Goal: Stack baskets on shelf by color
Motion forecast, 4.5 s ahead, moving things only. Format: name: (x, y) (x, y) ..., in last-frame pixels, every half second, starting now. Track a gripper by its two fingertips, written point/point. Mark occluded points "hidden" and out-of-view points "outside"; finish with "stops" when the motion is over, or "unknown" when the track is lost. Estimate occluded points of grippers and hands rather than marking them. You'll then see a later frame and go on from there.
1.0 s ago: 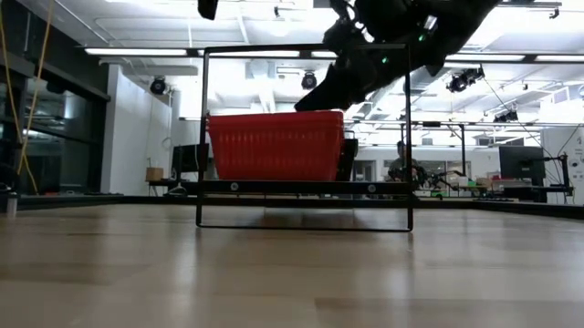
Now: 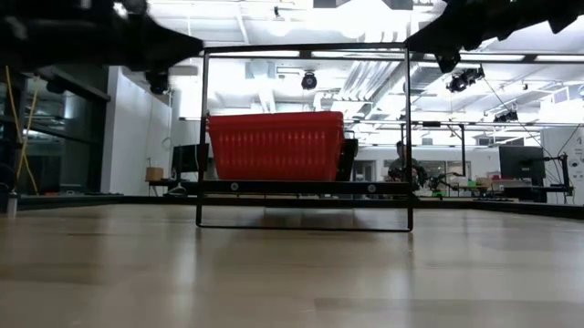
robot's left gripper: (208, 45)/(208, 45) (164, 55)/(164, 55) (156, 51)/(156, 51) (156, 52)/(156, 52) (145, 73)/(145, 73) (133, 61)/(133, 61) (132, 56)/(132, 55) stops
robot's right gripper: (405, 48)/(405, 48) (419, 39)/(419, 39) (469, 30)/(469, 30) (461, 64)/(461, 64) (455, 92)/(455, 92) (462, 65)/(462, 65) stops

